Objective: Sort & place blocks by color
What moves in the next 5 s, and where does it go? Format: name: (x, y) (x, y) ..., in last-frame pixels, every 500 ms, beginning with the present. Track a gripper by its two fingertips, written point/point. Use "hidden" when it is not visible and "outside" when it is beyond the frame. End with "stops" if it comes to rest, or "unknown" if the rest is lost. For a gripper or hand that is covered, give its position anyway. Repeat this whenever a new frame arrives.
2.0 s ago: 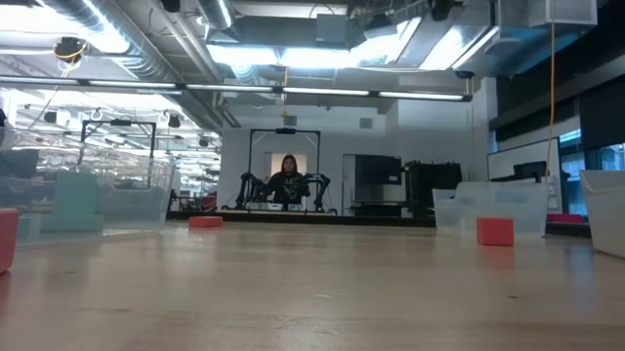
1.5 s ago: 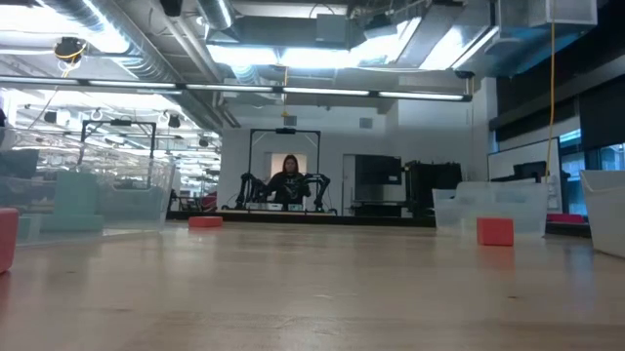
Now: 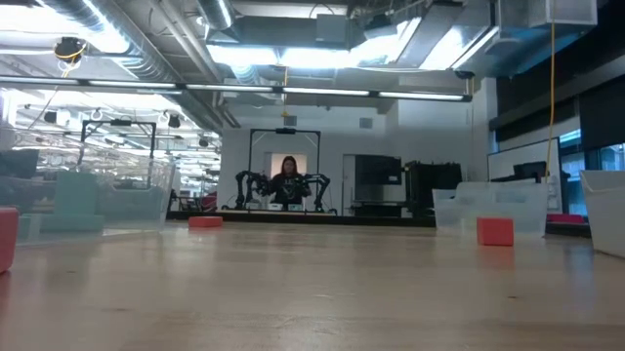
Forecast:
yellow-green block: hidden hidden hidden hidden hidden hidden hidden (322, 114) (324, 113) (328, 111) (359, 85)
robot's left gripper: outside outside outside outside outside outside (290, 85)/(290, 83) (313, 119)/(314, 118) (320, 119)/(322, 118) (321, 117)/(324, 117) (298, 100)/(302, 94)
robot's right gripper: outside outside outside outside outside outside (342, 30)/(354, 70) (328, 85)/(343, 121) (320, 99)/(335, 131) (324, 107)/(328, 115) (353, 105)/(356, 112)

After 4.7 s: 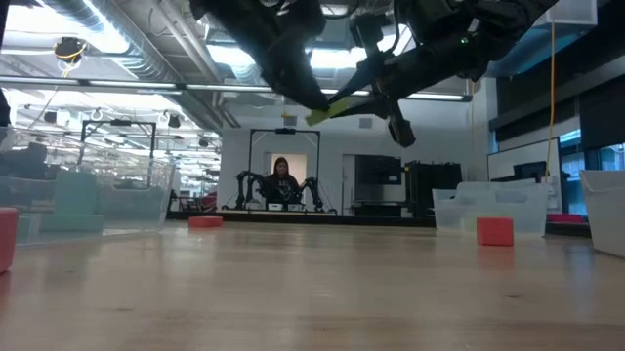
yellow-green block: (329, 110) (378, 68) (418, 34) hidden hidden (463, 105) (504, 182) (501, 191) (498, 199) (496, 206) (496, 206)
robot's left gripper: (323, 111)/(328, 109) (283, 59)/(290, 47) outside outside outside outside outside outside stops
robot's right gripper: (325, 104)/(328, 112) (394, 101)/(398, 107) (418, 17)/(417, 25) outside outside (470, 98)/(475, 100) (496, 180)/(502, 180) (482, 197)/(488, 196) (483, 198)/(489, 198) (481, 203)/(494, 203) (448, 154)/(468, 157)

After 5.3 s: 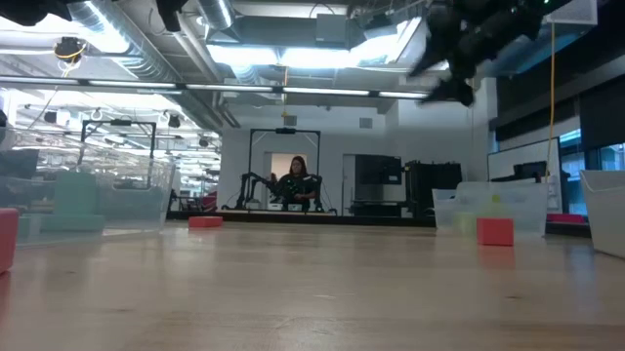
flat red block: (205, 221) (205, 221) (205, 221) (205, 221) (205, 221) (205, 221) (205, 221) (205, 221) (205, 221) (207, 221) (230, 162)
robot's left gripper: outside outside outside outside (225, 42)/(232, 15) (185, 157)/(208, 155) (193, 199)/(218, 196) (195, 217)/(221, 215) (193, 224)/(220, 222) (192, 225)/(205, 225) (211, 183)/(221, 181)
robot's right gripper: (407, 81)/(419, 104) outside outside outside outside outside outside outside outside outside outside

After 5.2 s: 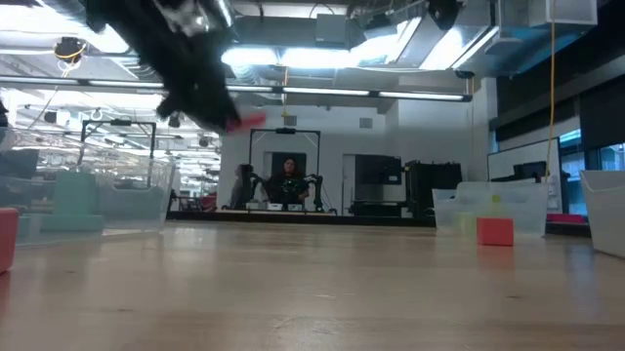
flat red block: (245, 123) (285, 4) hidden hidden hidden hidden hidden hidden hidden hidden hidden
robot's left gripper: (232, 132)/(239, 126) (274, 17)/outside outside outside outside outside outside outside outside stops

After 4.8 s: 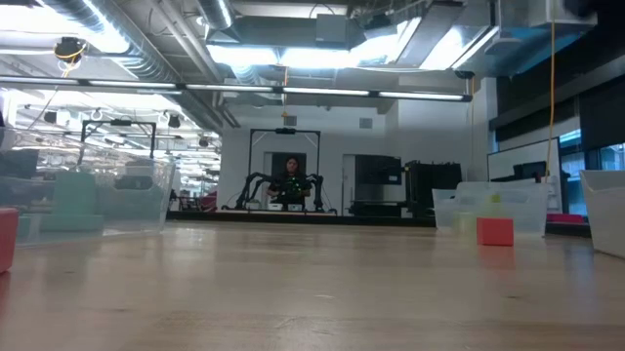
red cube: (495, 231) (495, 231) (495, 231) (495, 231) (495, 231) (495, 231) (495, 231) (496, 229) (480, 189) (429, 94) hidden
robot's right gripper: outside outside outside outside (557, 75)/(567, 115) (519, 133)/(513, 163) (499, 223)/(476, 219) (499, 241)/(480, 236) (495, 210)/(488, 214) (375, 0)/(372, 25) outside

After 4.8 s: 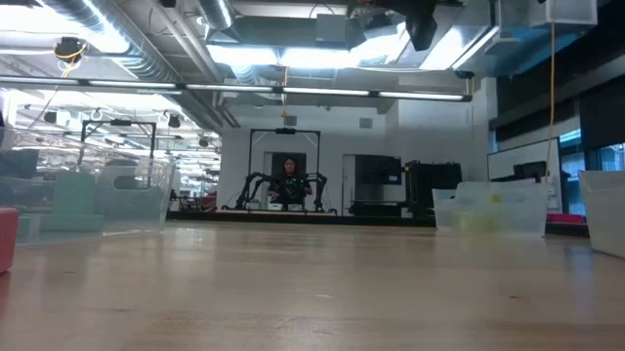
red cube: hidden (366, 0) (543, 44) hidden hidden hidden hidden hidden hidden hidden hidden
robot's left gripper: outside outside outside outside outside outside outside outside outside outside (68, 73)/outside
robot's right gripper: outside outside (457, 0)/(448, 29) outside outside outside outside outside/(460, 4) outside outside outside

